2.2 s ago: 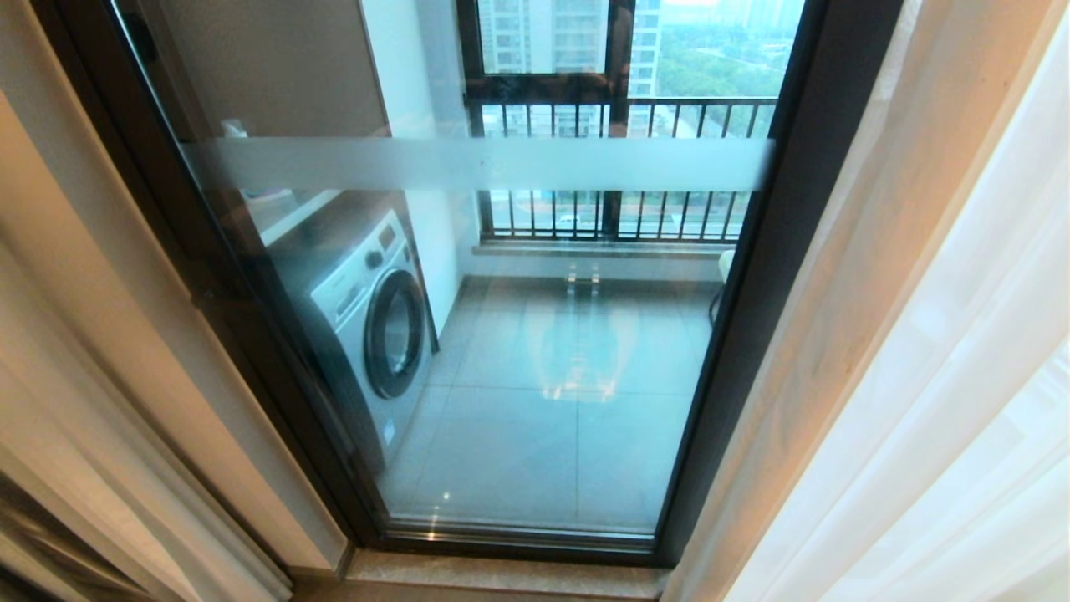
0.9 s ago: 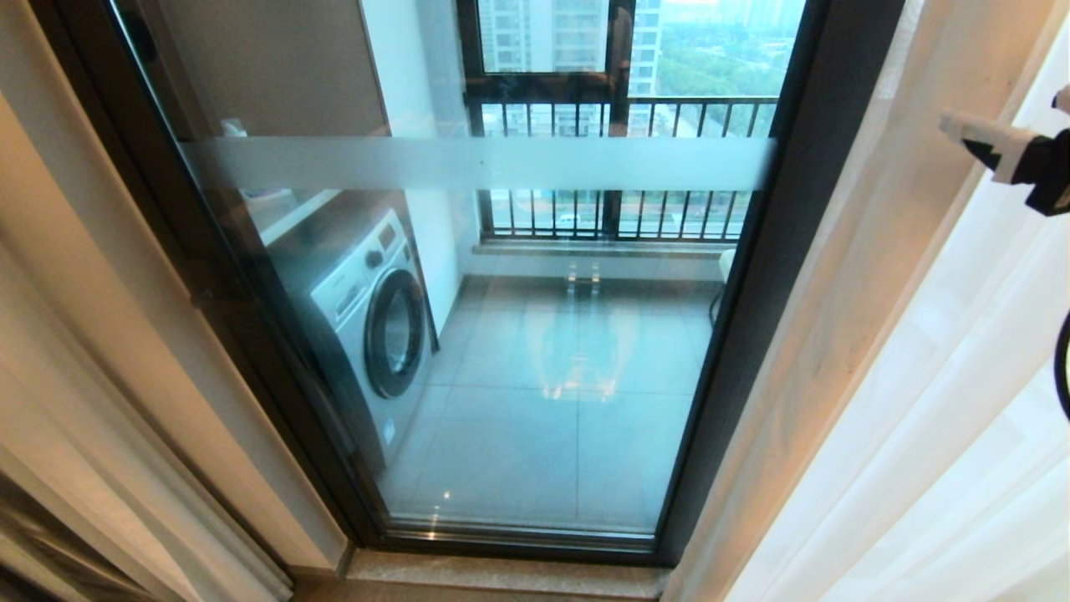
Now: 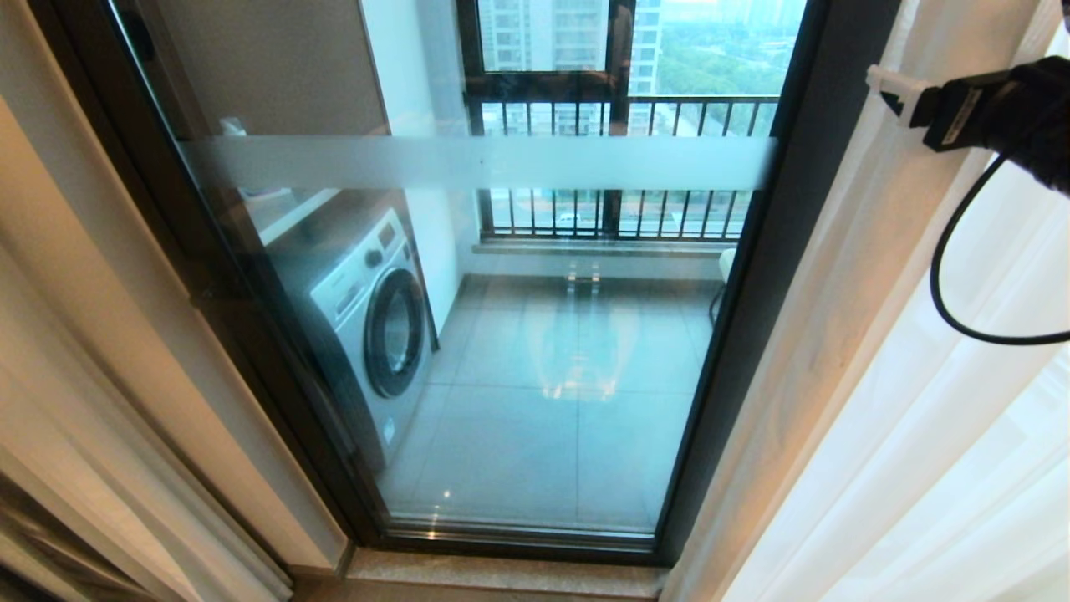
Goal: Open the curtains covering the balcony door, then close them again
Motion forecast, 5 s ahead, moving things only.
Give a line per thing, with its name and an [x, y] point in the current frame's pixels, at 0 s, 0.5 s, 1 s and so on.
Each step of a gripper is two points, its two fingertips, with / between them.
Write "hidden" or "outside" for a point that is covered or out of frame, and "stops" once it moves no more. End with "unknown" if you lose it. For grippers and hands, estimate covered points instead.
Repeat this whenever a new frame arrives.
right gripper: [869, 72]/[941, 57] [865, 78]/[883, 73] [891, 64]/[903, 59] [938, 43]/[947, 39] [991, 23]/[999, 19] [1013, 14]/[1021, 10] [1030, 8]/[1038, 5] [1033, 11]/[1042, 8] stops

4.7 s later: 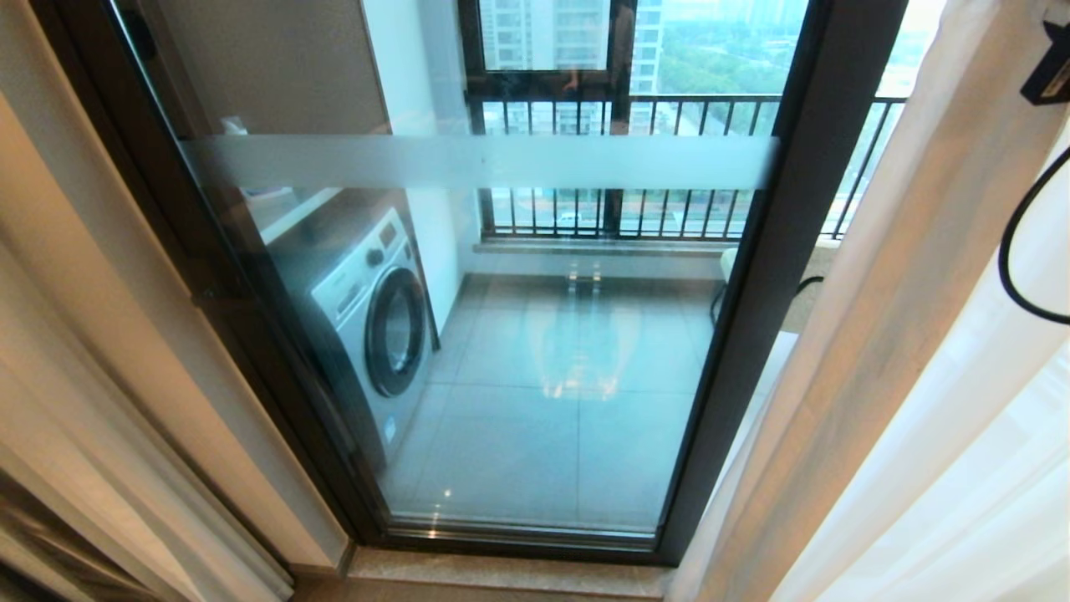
white sheer curtain: [931, 348] [923, 348] [917, 342] [916, 337] [918, 334] [919, 333] [917, 334] [910, 330] stops

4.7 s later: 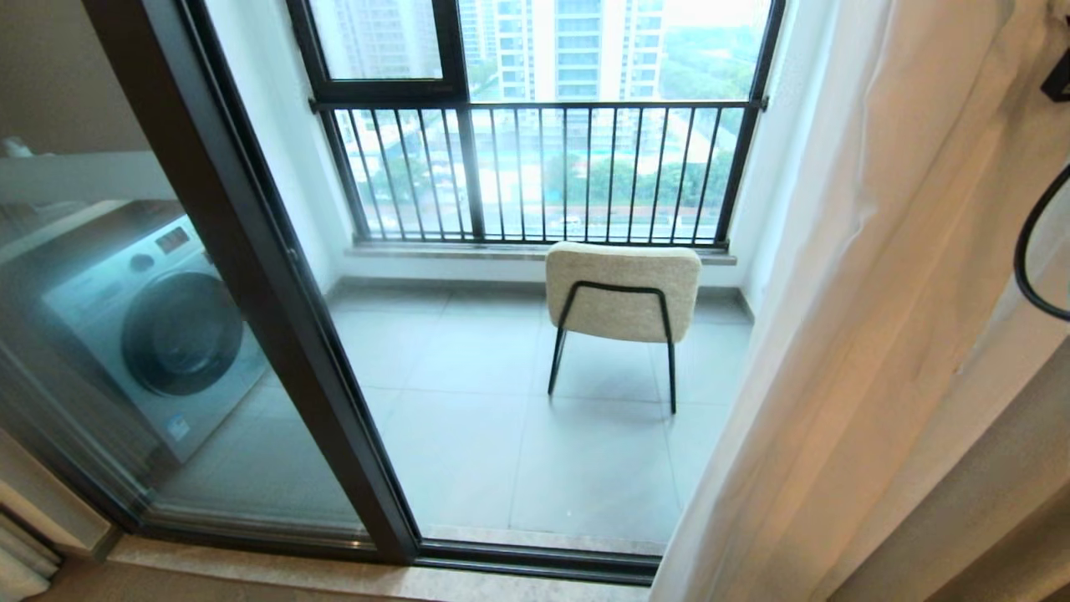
white sheer curtain: [911, 328] [909, 330] [906, 330] [904, 326] [906, 326] [910, 326] [918, 329] [926, 339] [938, 360] [958, 374] [975, 390]

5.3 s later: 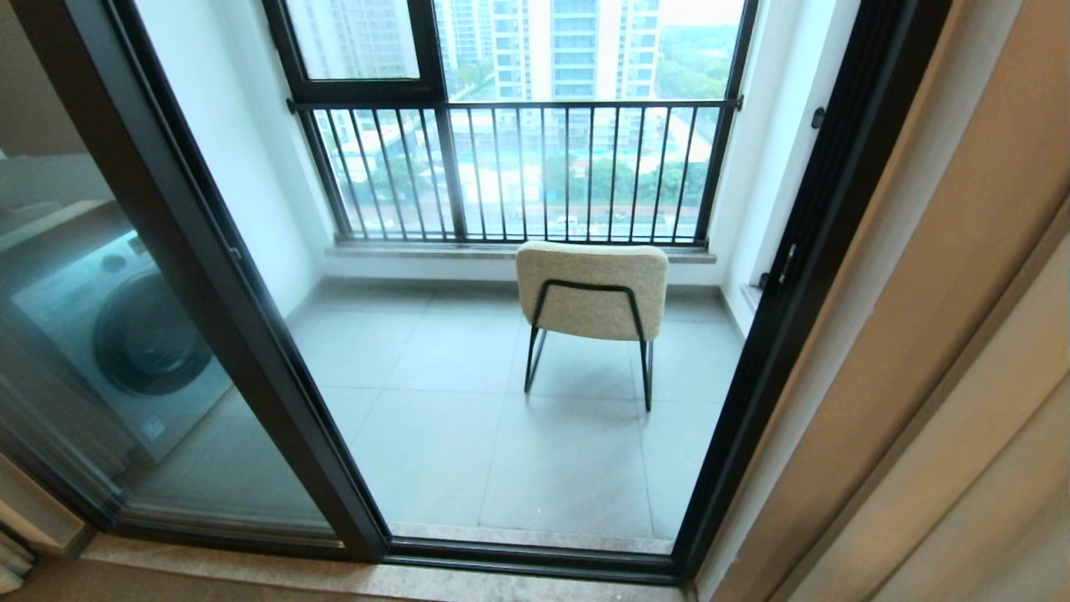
white sheer curtain: [986, 401] [980, 394] [971, 392] [962, 393] stops

